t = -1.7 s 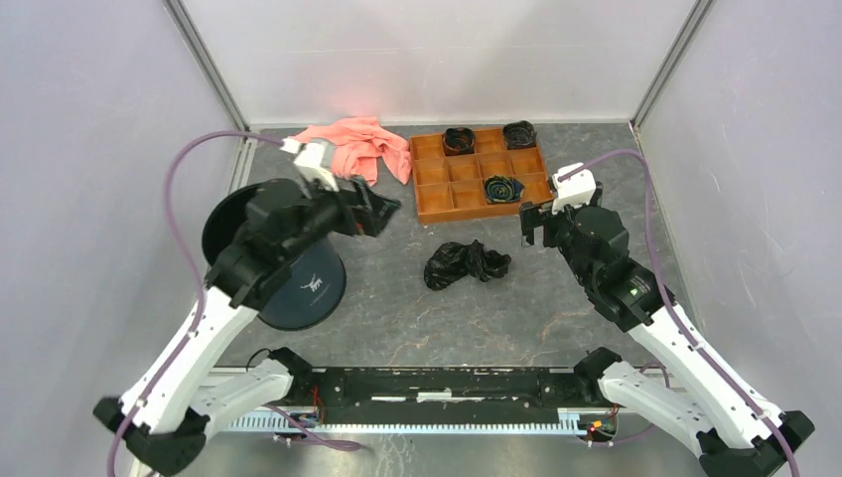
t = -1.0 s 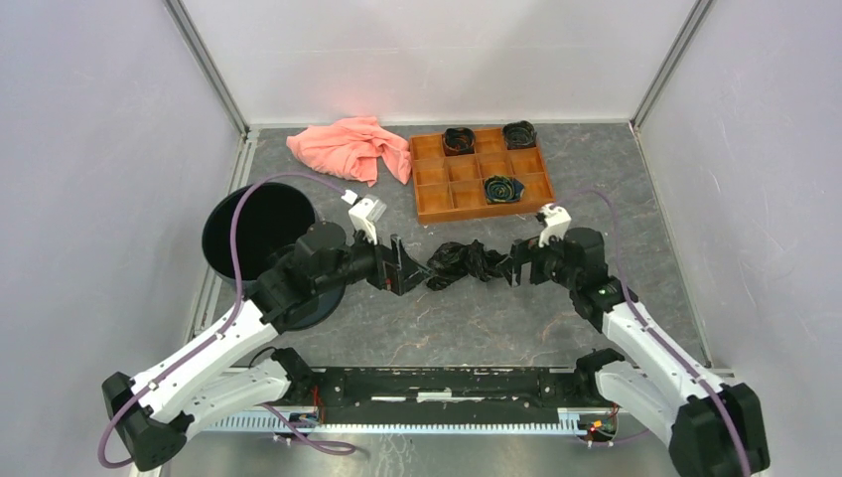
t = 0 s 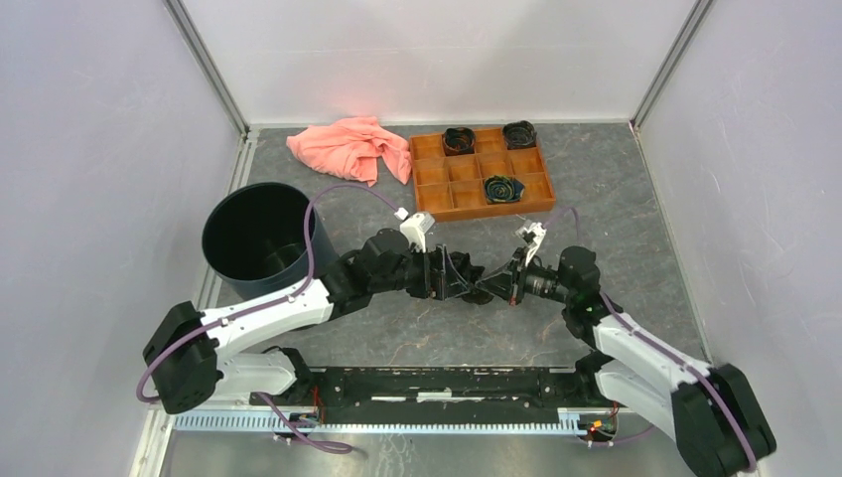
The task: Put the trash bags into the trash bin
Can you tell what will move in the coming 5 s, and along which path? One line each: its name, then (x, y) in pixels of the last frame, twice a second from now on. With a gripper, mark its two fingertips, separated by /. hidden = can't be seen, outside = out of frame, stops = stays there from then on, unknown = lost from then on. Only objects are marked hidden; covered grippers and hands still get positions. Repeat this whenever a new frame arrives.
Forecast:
black plastic trash bag: (459, 277) (458, 280) (456, 284) (455, 287) (456, 277) (442, 177) (436, 226) (432, 269) (430, 283) (435, 284) (453, 273)
robot's left gripper: (444, 284)/(468, 287) (434, 281)/(451, 283) (429, 287)/(444, 285) (411, 278)/(439, 275) (436, 286)/(445, 285) (400, 166)/(400, 166) (397, 264)/(397, 264) (417, 243)/(417, 243) (417, 254)/(417, 254) (418, 259)/(418, 259) (383, 218)/(417, 230)
robot's right gripper: (476, 283)/(476, 283) (469, 271)/(469, 271) (466, 276)/(466, 276) (468, 276)/(468, 276) (469, 271)/(469, 271) (509, 173)/(509, 173) (481, 269)/(481, 269) (496, 241)/(521, 220) (448, 277)/(457, 241) (434, 273)/(442, 247) (452, 227)/(452, 227)

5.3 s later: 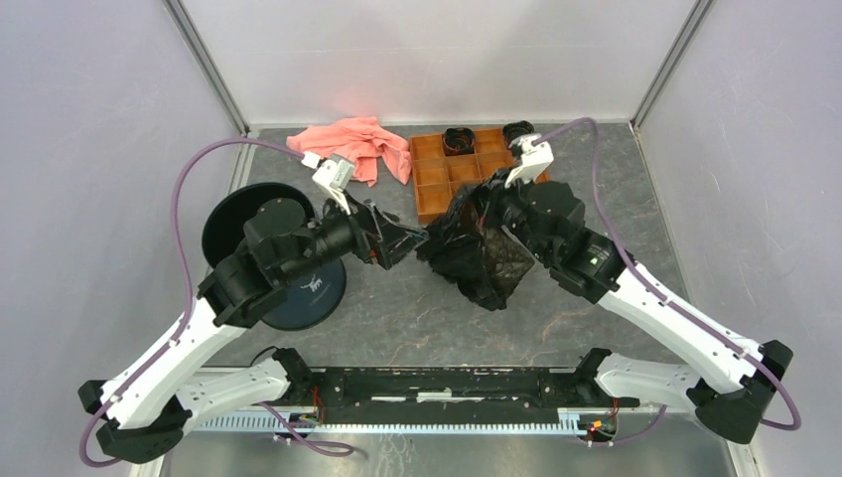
black plastic trash bag: (479, 246) (492, 218) (498, 220) (490, 224) (479, 238) (478, 259) (468, 248) (471, 151) (452, 244) (438, 192) (436, 247)
robot's left gripper: (403, 219)/(429, 233) (457, 262)/(486, 278) (478, 248)/(512, 261) (482, 231)/(514, 237) (435, 254)/(450, 255) (451, 263)/(469, 266) (416, 271)/(416, 271) (399, 112)/(399, 112) (410, 272)/(410, 272) (403, 238)/(403, 238) (405, 207)/(405, 207)
robot's right gripper: (468, 187)/(468, 187) (477, 157)/(477, 157) (478, 161)/(478, 161) (468, 165)/(468, 165) (484, 175)/(484, 175) (467, 195)/(467, 195) (504, 263)/(504, 263) (538, 111)/(538, 111) (482, 277)/(482, 277) (481, 231)/(481, 231) (468, 212)/(468, 212)

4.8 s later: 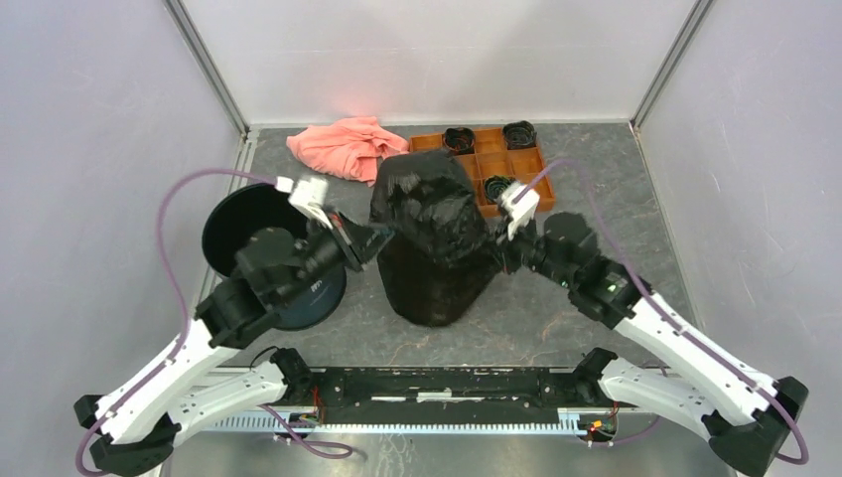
black plastic trash bag: (433, 237) (440, 261) (445, 273) (447, 269) (450, 261) (448, 265) (442, 273) (466, 268) (498, 258) (522, 260) (534, 252)
dark blue trash bin: (271, 256) (271, 256) (271, 256) (271, 256) (271, 256) (271, 256) (271, 256) (271, 256) (271, 256) (302, 252) (370, 258)
robot's left gripper: (396, 228)/(396, 228) (429, 219)/(429, 219) (454, 211)/(454, 211) (452, 205)/(452, 205) (447, 200)/(447, 200) (450, 199)/(450, 199) (461, 197)/(461, 197) (393, 203)/(424, 206) (300, 235)/(333, 232) (355, 233)/(355, 233) (451, 271)/(451, 271)
robot's right gripper: (480, 241)/(480, 241) (459, 244)/(469, 229) (423, 259)/(450, 228) (451, 264)/(489, 237) (464, 269)/(500, 239) (448, 221)/(474, 190) (413, 268)/(439, 237) (502, 229)/(502, 229) (539, 226)/(539, 226) (537, 209)/(537, 209) (553, 203)/(553, 203)

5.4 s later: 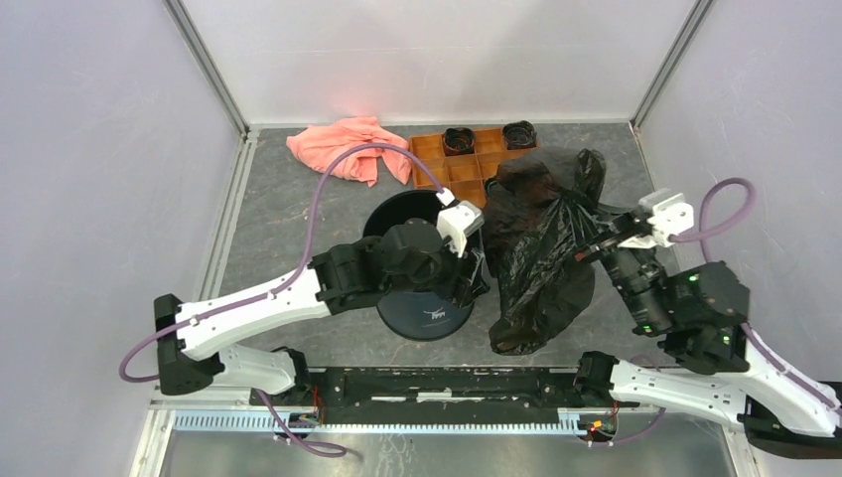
black plastic trash bag: (542, 246) (553, 239) (519, 245) (467, 252) (447, 237) (463, 220) (462, 235) (463, 236) (457, 230) (449, 224) (451, 235)
robot's left gripper: (466, 268)/(487, 286) (382, 226)/(409, 249) (360, 211)/(392, 229) (353, 206)/(383, 225) (420, 222)/(420, 222) (430, 242)/(430, 242) (393, 225)/(425, 235) (425, 255)/(444, 285) (421, 235)/(424, 236) (408, 239)/(432, 250) (380, 239)/(402, 246)
robot's right gripper: (561, 190)/(561, 190) (565, 174)/(565, 174) (439, 216)/(439, 216) (447, 226)/(447, 226) (453, 106)/(453, 106) (428, 130)/(428, 130) (435, 137)/(435, 137) (434, 140)/(434, 140) (429, 144)/(429, 144) (418, 177)/(418, 177) (417, 193)/(417, 193)

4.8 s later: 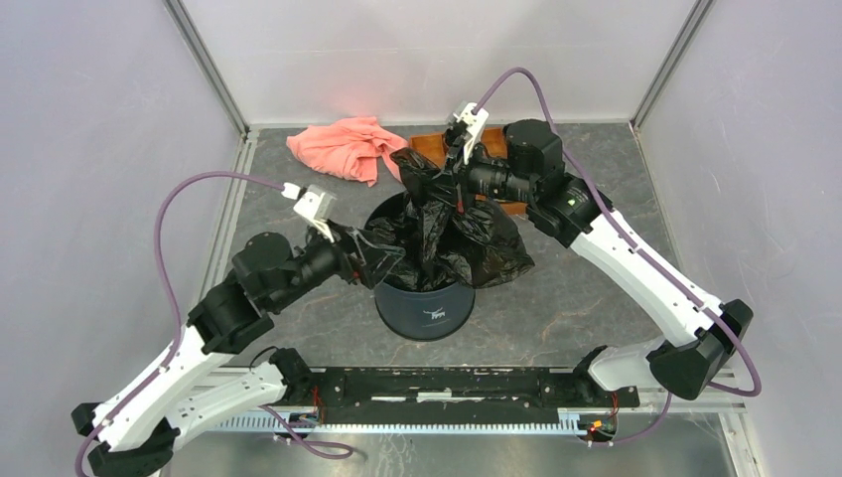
black plastic trash bag: (450, 232) (452, 239) (447, 246) (443, 244) (440, 247) (428, 250) (418, 251) (424, 243) (421, 244) (414, 250) (406, 258)
dark blue trash bin: (422, 264) (419, 265) (403, 271) (403, 271) (403, 271) (403, 271) (403, 271) (410, 267) stops
robot's left gripper: (377, 234)/(405, 248) (407, 244)/(425, 250) (368, 238)/(392, 257) (407, 246)/(424, 258) (391, 249)/(391, 249) (364, 254)/(364, 254) (356, 269)/(356, 269) (394, 245)/(394, 245) (368, 252)/(368, 252) (348, 271)/(348, 271) (352, 285)/(352, 285)
robot's right gripper: (420, 186)/(420, 186) (415, 203)/(415, 203) (404, 212)/(404, 212) (397, 208)/(397, 207) (416, 226)/(438, 195) (450, 248)/(470, 207) (427, 245)/(444, 221) (453, 214)/(476, 198) (459, 226)/(488, 194) (478, 247)/(506, 212) (470, 266)/(493, 238)

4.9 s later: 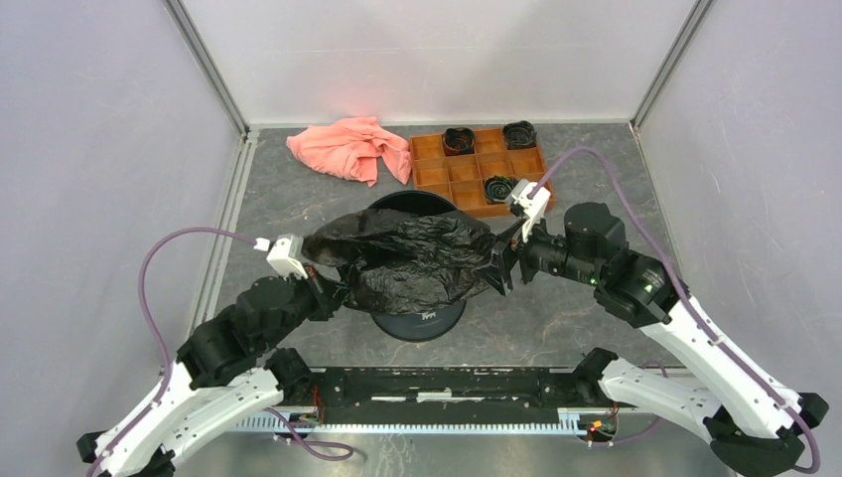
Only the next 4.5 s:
black plastic trash bag: (405, 258) (408, 260) (401, 261) (404, 259) (414, 251) (412, 245) (412, 244) (411, 243) (402, 244) (402, 236)
robot's left gripper: (350, 285)/(350, 285) (358, 282)/(358, 282) (352, 282)/(352, 282) (351, 283)/(351, 283) (351, 283)/(351, 283) (334, 281)/(352, 277) (305, 224)/(345, 218) (319, 210)/(340, 207) (326, 206)/(337, 204) (320, 204)/(324, 203)
robot's right gripper: (472, 269)/(496, 239) (479, 252)/(509, 221) (435, 270)/(448, 217) (403, 259)/(414, 218) (423, 171)/(424, 169) (420, 191)/(421, 191) (422, 187)/(426, 184) (429, 185)/(456, 161) (428, 218)/(450, 183) (469, 174)/(469, 174)

